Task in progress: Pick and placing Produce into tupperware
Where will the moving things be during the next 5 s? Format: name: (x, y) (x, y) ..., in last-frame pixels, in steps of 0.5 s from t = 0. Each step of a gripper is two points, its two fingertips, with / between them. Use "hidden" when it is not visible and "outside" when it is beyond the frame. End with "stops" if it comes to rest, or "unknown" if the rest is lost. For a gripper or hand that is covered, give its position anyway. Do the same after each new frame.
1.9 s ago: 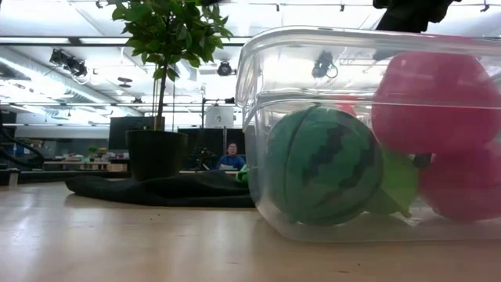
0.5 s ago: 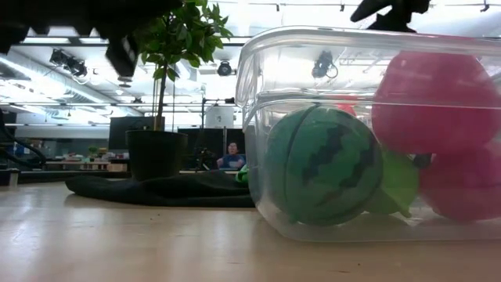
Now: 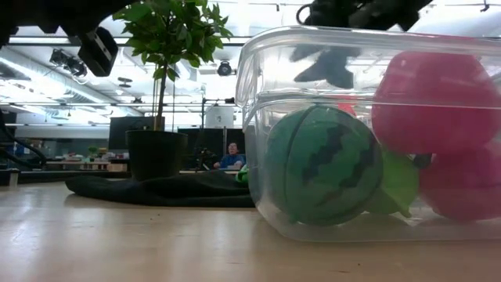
green toy pepper: (263, 175) (263, 175) (263, 175) (263, 175) (263, 175) (262, 175) (261, 175) (260, 162) (271, 113) (303, 53) (341, 22)
robot's left gripper: outside outside outside (151, 4)/(150, 1) (150, 6)/(149, 3) (149, 3)/(149, 1) (149, 4)/(148, 1) (149, 4)/(148, 3) (149, 9)/(148, 8) stops
robot's right gripper: (290, 56)/(295, 78) (267, 86)/(268, 103) (270, 127)/(260, 134) (283, 157)/(262, 157) (274, 162)/(252, 160) (275, 176)/(250, 174) (271, 180)/(251, 178) (269, 172)/(254, 171) (269, 130)/(255, 134) (304, 26)/(279, 52) (372, 10)/(329, 53)

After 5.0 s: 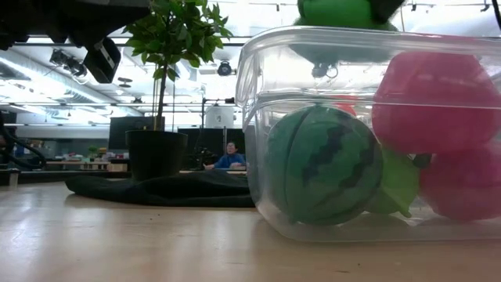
green toy pepper: (341, 22) (344, 68) (344, 69) (348, 84) (363, 85) (407, 89) stops
clear plastic container: (374, 135) (374, 135) (374, 135) (375, 141) (379, 141) (384, 140) stops
pink toy fruit: (436, 99) (436, 99) (436, 99) (421, 110) (428, 109) (441, 103) stops
pink toy fruit: (467, 181) (467, 181) (467, 181) (453, 180) (460, 181) (474, 182) stops
light green toy fruit: (385, 179) (385, 179) (385, 179) (379, 179) (384, 178) (398, 177) stops
red-orange toy fruit: (341, 112) (341, 112) (341, 112) hidden hidden (358, 120) stops
robot's left gripper: (149, 9)/(148, 8) outside outside outside outside outside outside outside (151, 6)/(150, 3) (176, 27)/(175, 26) (188, 39)/(188, 38)
robot's right gripper: (372, 10)/(329, 53) (372, 51)/(348, 94) (371, 59)/(349, 97) (370, 90)/(348, 111) (396, 74)/(361, 108) (404, 39)/(360, 87) outside/(328, 7) outside outside (372, 29)/(372, 29) (369, 39)/(369, 39)

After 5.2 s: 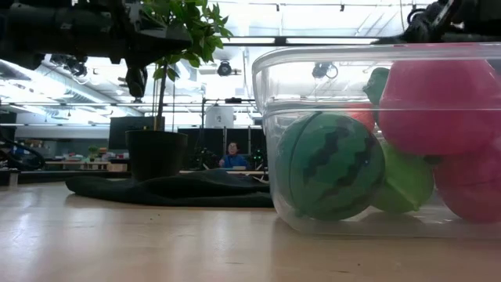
robot's left gripper: (191, 42)/(191, 40) (195, 46)/(195, 44) (201, 51)/(201, 49) (203, 52)/(203, 51) (203, 52)/(203, 51) (203, 51)/(203, 50) (203, 51)/(203, 50) (203, 51)/(203, 50) (203, 51)/(203, 50) (203, 39)/(203, 38) outside
robot's right gripper: (368, 45)/(368, 45) (371, 30)/(371, 30) (385, 17)/(385, 17) (391, 21)/(391, 22) (391, 22)/(391, 22) (386, 65)/(386, 65) (392, 82)/(392, 82) (388, 64)/(388, 64) (387, 40)/(387, 40) stops

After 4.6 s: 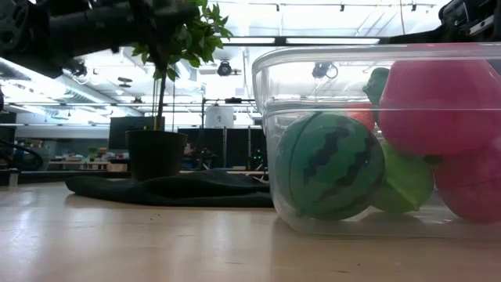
robot's left gripper: (199, 13)/(199, 12) outside outside outside outside (131, 15)/(131, 15) (132, 53)/(132, 53) (131, 67)/(130, 65) (131, 78)/(127, 73) (123, 54)/(118, 49) (119, 42)/(114, 37)

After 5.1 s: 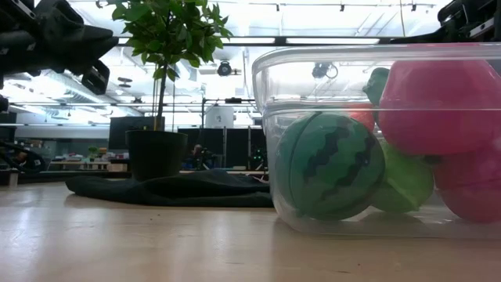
robot's left gripper: (119, 42)/(114, 36) (119, 42)/(114, 37) (123, 59)/(119, 56) (127, 69)/(124, 68) (128, 58)/(126, 57) stops

